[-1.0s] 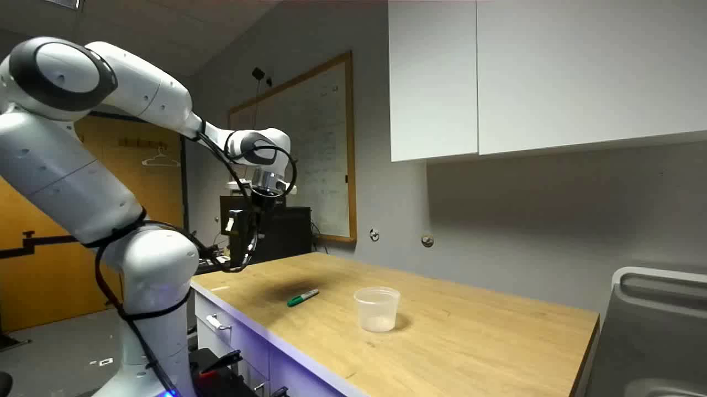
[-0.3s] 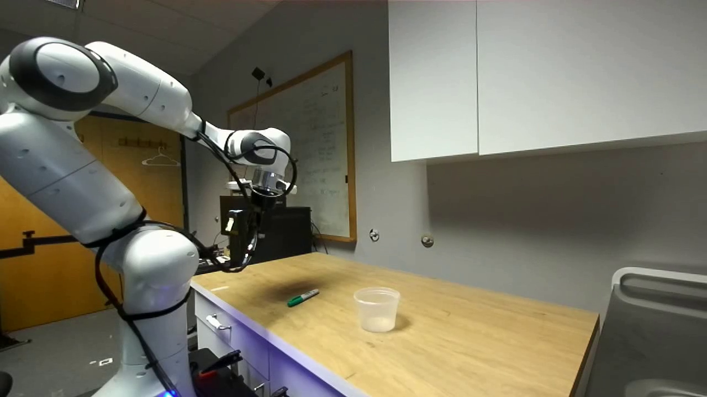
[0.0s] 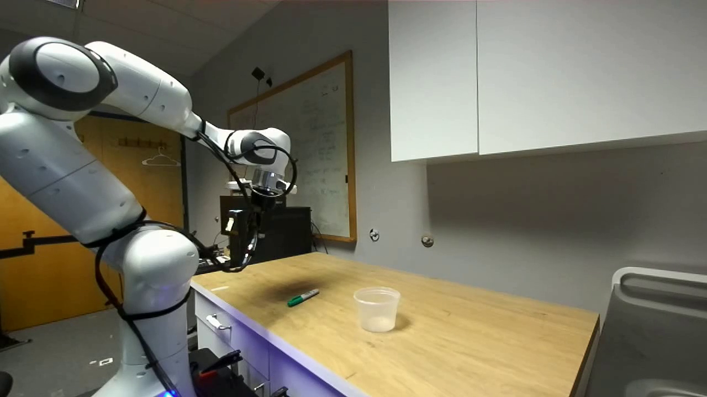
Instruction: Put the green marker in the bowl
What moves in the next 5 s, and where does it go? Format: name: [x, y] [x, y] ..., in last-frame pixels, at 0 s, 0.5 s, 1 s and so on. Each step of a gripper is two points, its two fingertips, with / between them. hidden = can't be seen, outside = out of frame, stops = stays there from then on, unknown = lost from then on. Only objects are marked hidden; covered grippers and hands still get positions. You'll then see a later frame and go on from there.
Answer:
green marker: [303, 298] [303, 298] [303, 298] [303, 298] [303, 298] [303, 298] [304, 298] [306, 296] [319, 272] [339, 248] [364, 238]
gripper: [258, 244]/[250, 239] [263, 247]/[254, 242] [284, 260]/[273, 255] [298, 275]/[283, 269] [308, 286]/[291, 280] [313, 296]/[296, 290] [312, 297]/[304, 294] [314, 294]/[310, 293] [325, 272]/[323, 270] [344, 247]/[343, 245] [368, 238]/[369, 235]

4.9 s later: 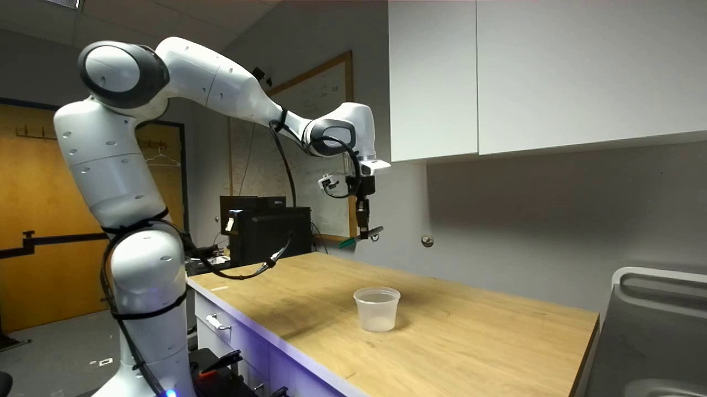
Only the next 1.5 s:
green marker: [361, 237] [378, 246] [383, 264] [387, 272]
gripper: [365, 237]/[365, 235] [381, 248]/[383, 245] [385, 265]/[388, 262] [389, 273]/[394, 271]

